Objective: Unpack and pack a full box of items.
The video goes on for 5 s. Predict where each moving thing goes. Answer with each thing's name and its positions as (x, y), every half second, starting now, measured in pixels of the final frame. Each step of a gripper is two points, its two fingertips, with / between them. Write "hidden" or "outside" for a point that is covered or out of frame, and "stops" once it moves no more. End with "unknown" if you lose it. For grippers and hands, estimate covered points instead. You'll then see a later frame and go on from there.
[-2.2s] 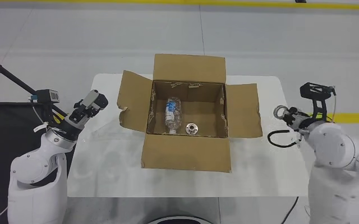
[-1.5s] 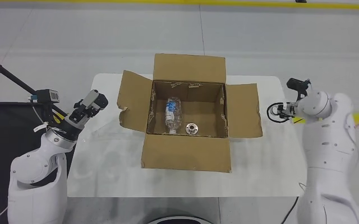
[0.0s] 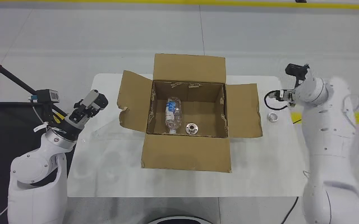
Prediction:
clear plastic bottle: (173, 115) (173, 115) (173, 115) (173, 115) (173, 115) (174, 115) (173, 113) (178, 108) (184, 104) (191, 99) (197, 107)
robot's right gripper: (268, 94)/(293, 101) (235, 84)/(278, 79) (181, 104)/(214, 87) (166, 115)/(194, 102) (161, 119)/(188, 108) (163, 121)/(184, 113) (164, 117)/(182, 110) (164, 116)/(181, 108) (168, 118)/(185, 107) (181, 106)/(198, 94) (219, 101)/(219, 101)

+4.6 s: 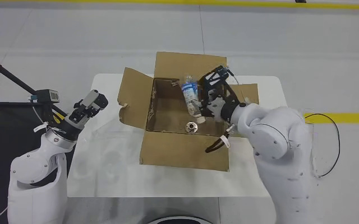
clear plastic bottle: (192, 99) (198, 109) (201, 113) (201, 113) (201, 113) (201, 113) (195, 110) (183, 106) (228, 103) (258, 107) (266, 121)
robot's right gripper: (189, 103)/(203, 93) (216, 103)/(216, 102) (189, 108)/(212, 93) (191, 114)/(213, 101) (189, 119)/(211, 106) (194, 120)/(206, 112) (187, 116)/(199, 107) (178, 112)/(189, 100) (209, 100)/(227, 89) (285, 105)/(286, 106) (281, 111)/(282, 111)

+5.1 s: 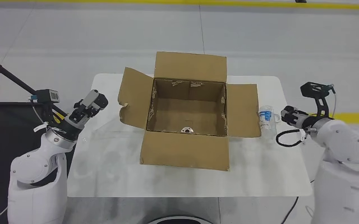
robot's left gripper: (102, 96)/(94, 92) (102, 96)/(94, 92) (102, 96)/(94, 92) (102, 96)/(94, 92) (102, 96)/(94, 92) (101, 94)/(94, 88) (96, 85)/(88, 74) stops
robot's right gripper: (281, 111)/(282, 111) (272, 108)/(281, 109) (272, 108)/(272, 108) (233, 106)/(248, 99) (215, 109)/(247, 89) (204, 110)/(235, 89) (178, 110)/(205, 88) (173, 110)/(189, 99) (180, 112)/(180, 112) (181, 125)/(188, 120) (179, 131)/(190, 124)

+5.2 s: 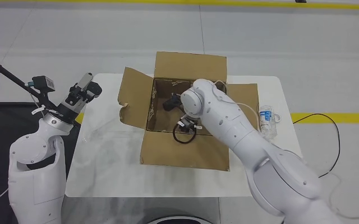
round metal flange: (187, 132) (187, 132) (187, 132) (187, 132) (186, 124) (179, 115) (179, 112) (198, 106) (236, 106) (268, 120) (274, 137)
robot's right gripper: (180, 133)/(190, 125) (181, 136)/(191, 127) (183, 135)/(190, 129) (185, 134)/(190, 130) (182, 126)/(187, 122) (176, 117)/(180, 113) (175, 113)/(178, 108) (193, 108)/(197, 102) (231, 109)/(237, 103) (271, 120)/(279, 118) (272, 138)/(279, 137)

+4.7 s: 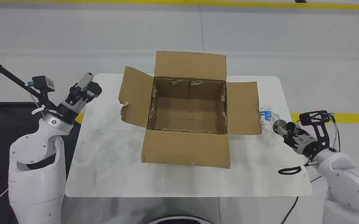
round metal flange: (280, 127) (269, 143) (265, 149) (265, 150) stops
robot's left gripper: (96, 85)/(88, 74) (96, 85)/(88, 74) (96, 85)/(88, 74) (96, 85)/(88, 74) (96, 85)/(88, 74) (97, 88)/(92, 78) (110, 115)/(123, 114) (112, 119)/(127, 122) (112, 119)/(128, 123) (111, 119)/(128, 123) (110, 115)/(131, 115)
robot's right gripper: (277, 127)/(285, 125) (267, 143)/(273, 142) (263, 149)/(269, 148) (263, 152)/(269, 150) (261, 152)/(270, 149) (259, 146)/(285, 131) (252, 139)/(276, 117) (254, 144)/(273, 120) (258, 135)/(259, 134) (254, 139)/(261, 131) (249, 153)/(273, 123)

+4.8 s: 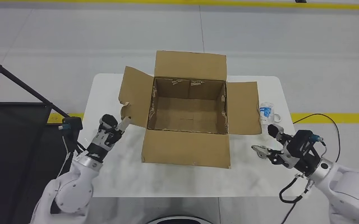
open cardboard box: (188, 108) (187, 109) (186, 109) (184, 110) (181, 111) stops
robot's left gripper: (109, 117)/(129, 118) (119, 112)/(129, 112) (120, 113)/(120, 113) (115, 118)/(115, 118) (104, 121)/(119, 120) (84, 121)/(101, 116) (78, 122)/(93, 115) stops
robot's right gripper: (250, 149)/(270, 125) (250, 152)/(274, 122) (250, 151)/(273, 121) (248, 147)/(273, 119) (249, 148)/(274, 122) (253, 152)/(278, 127) (257, 159)/(282, 135) (258, 158)/(283, 139) (258, 153)/(274, 143) (258, 153)/(271, 145) (257, 153)/(270, 146)

